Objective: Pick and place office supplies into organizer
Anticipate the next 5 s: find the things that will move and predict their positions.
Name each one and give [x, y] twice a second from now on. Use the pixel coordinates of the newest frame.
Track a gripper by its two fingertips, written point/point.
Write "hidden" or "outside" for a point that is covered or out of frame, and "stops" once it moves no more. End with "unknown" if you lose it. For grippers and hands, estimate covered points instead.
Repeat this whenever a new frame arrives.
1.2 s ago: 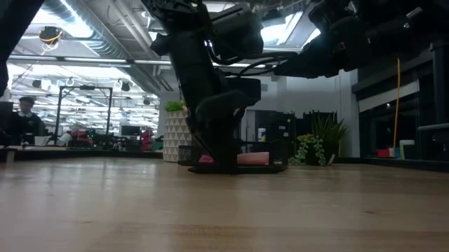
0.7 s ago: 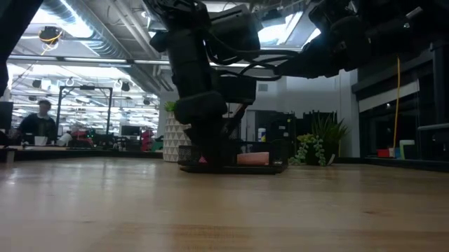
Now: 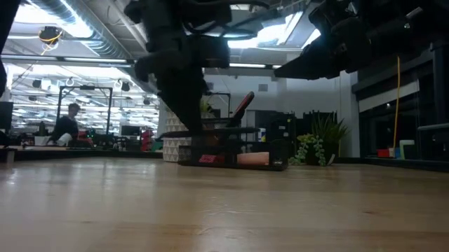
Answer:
black pen: [208, 132] [221, 79] [219, 57] [223, 71] [223, 85] [222, 89] [223, 116] [225, 131] stops
robot's left gripper: [198, 134]/[197, 134] [215, 87]/[214, 86] [218, 62]/[218, 62] [222, 77]/[223, 77] [221, 94]/[221, 93] [220, 97]/[221, 97] [219, 97]/[222, 97] [222, 90]/[224, 89] [226, 74]/[226, 74] [186, 28]/[186, 27] [147, 12]/[147, 12]
robot's right gripper: [274, 77]/[274, 77] [274, 77]/[274, 77] [274, 76]/[274, 76] [274, 74]/[273, 75] [274, 75]/[274, 75] [274, 75]/[274, 75] [274, 75]/[274, 75] [274, 75]/[274, 75] [274, 75]/[274, 75] [262, 44]/[262, 44] [293, 13]/[293, 13]

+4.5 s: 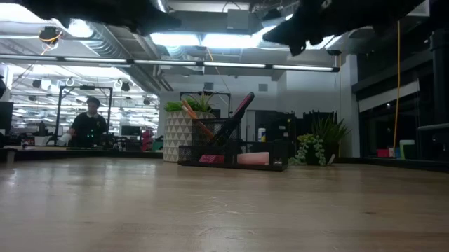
robot's left gripper: [183, 25]/[183, 25] [146, 15]/[146, 15] [121, 33]/[121, 33] [126, 63]/[126, 63] [126, 70]/[125, 70] stops
robot's right gripper: [263, 41]/[263, 41] [295, 12]/[295, 12] [320, 36]/[320, 36] [335, 42]/[335, 42] [352, 37]/[352, 37] [354, 47]/[354, 47] [354, 52]/[353, 53] [355, 53]/[354, 54] [369, 55]/[367, 56] stops

